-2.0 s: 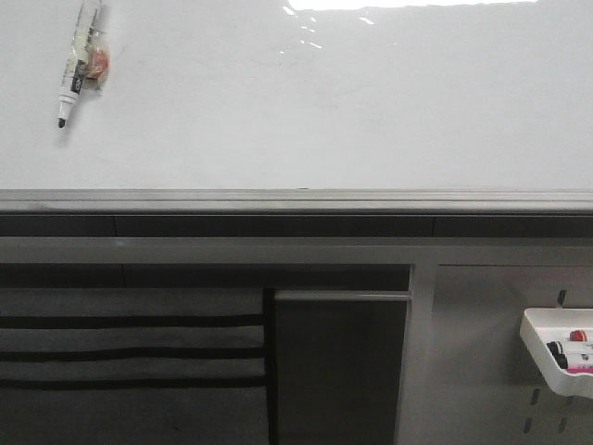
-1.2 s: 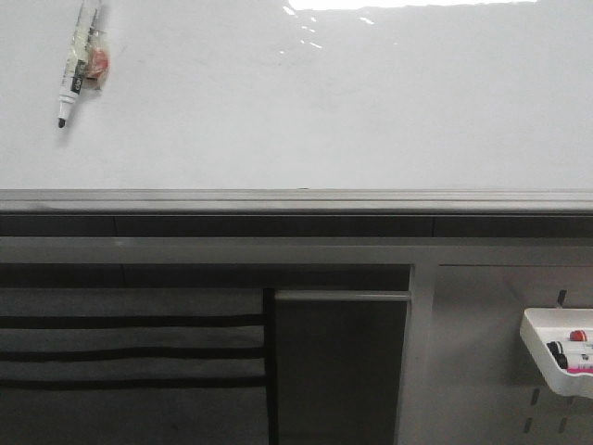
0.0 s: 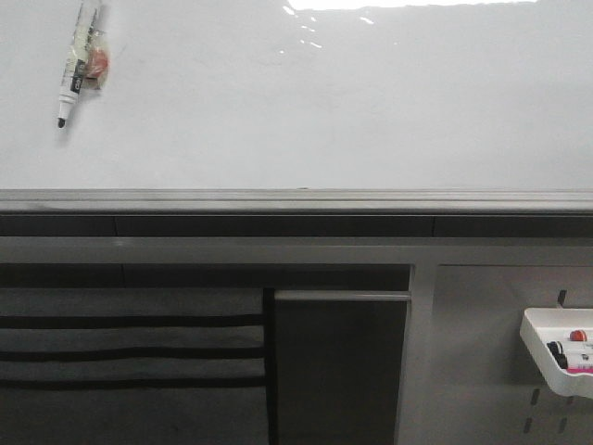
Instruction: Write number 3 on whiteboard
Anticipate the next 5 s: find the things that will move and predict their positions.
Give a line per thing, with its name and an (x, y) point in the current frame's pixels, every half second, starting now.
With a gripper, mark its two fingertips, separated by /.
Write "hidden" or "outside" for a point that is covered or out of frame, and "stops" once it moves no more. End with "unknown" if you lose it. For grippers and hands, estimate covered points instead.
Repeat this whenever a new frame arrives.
black marker with taped red magnet: (82, 57) (82, 57) (82, 57) (82, 57) (82, 57) (82, 57) (82, 56) (82, 54) (70, 43) (54, 29) (54, 27)
left gripper: outside outside outside outside outside outside (73, 93)/(59, 54) (84, 97)/(94, 69) (57, 92)/(67, 61) (20, 85)/(22, 47) (3, 94)/(2, 50)
right gripper: outside outside outside outside outside outside outside outside outside (536, 13)/(556, 22) (397, 5)/(413, 13)

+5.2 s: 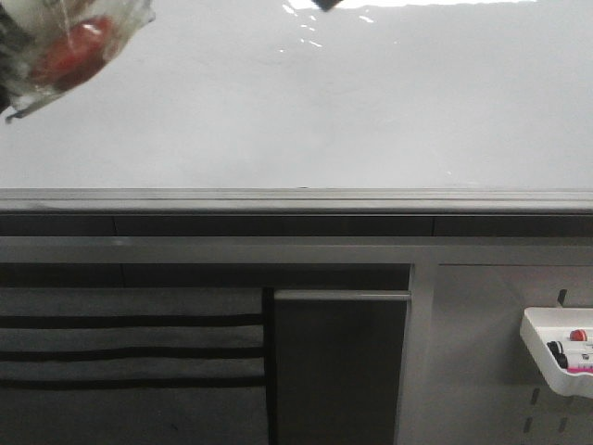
black marker with taped red magnet: (57, 30) (57, 30) (57, 30) (56, 30) (61, 27) (192, 17) (327, 6) (368, 26) (352, 70) (371, 106) (365, 108)
right gripper: (313, 0)/(328, 7) (150, 0)/(188, 5) (96, 0)/(155, 20) (107, 0)/(136, 11) (113, 0)/(139, 8) outside outside outside (356, 54)/(378, 60) (376, 90)/(398, 96) (375, 90)/(399, 94)

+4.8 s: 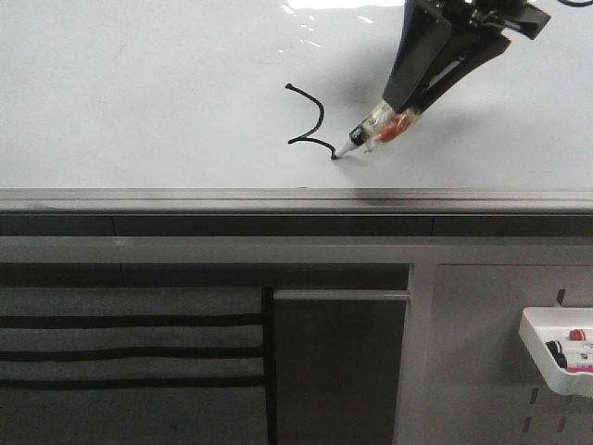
black marker with taped red magnet: (385, 120) (329, 87) (273, 54) (254, 42) (258, 43) (204, 31) (88, 37) (61, 54) stops
left gripper: outside outside (102, 128)/(116, 76) (181, 124)/(191, 77) (204, 123)/(211, 82) (162, 100)/(167, 66) (74, 90)/(73, 58) (52, 100)/(55, 49) (26, 44)/(17, 23) outside outside
right gripper: (391, 103)/(415, 108) (347, 67)/(370, 70) (303, 31)/(324, 33) (288, 18)/(309, 20) (291, 20)/(313, 22) outside outside outside outside outside outside

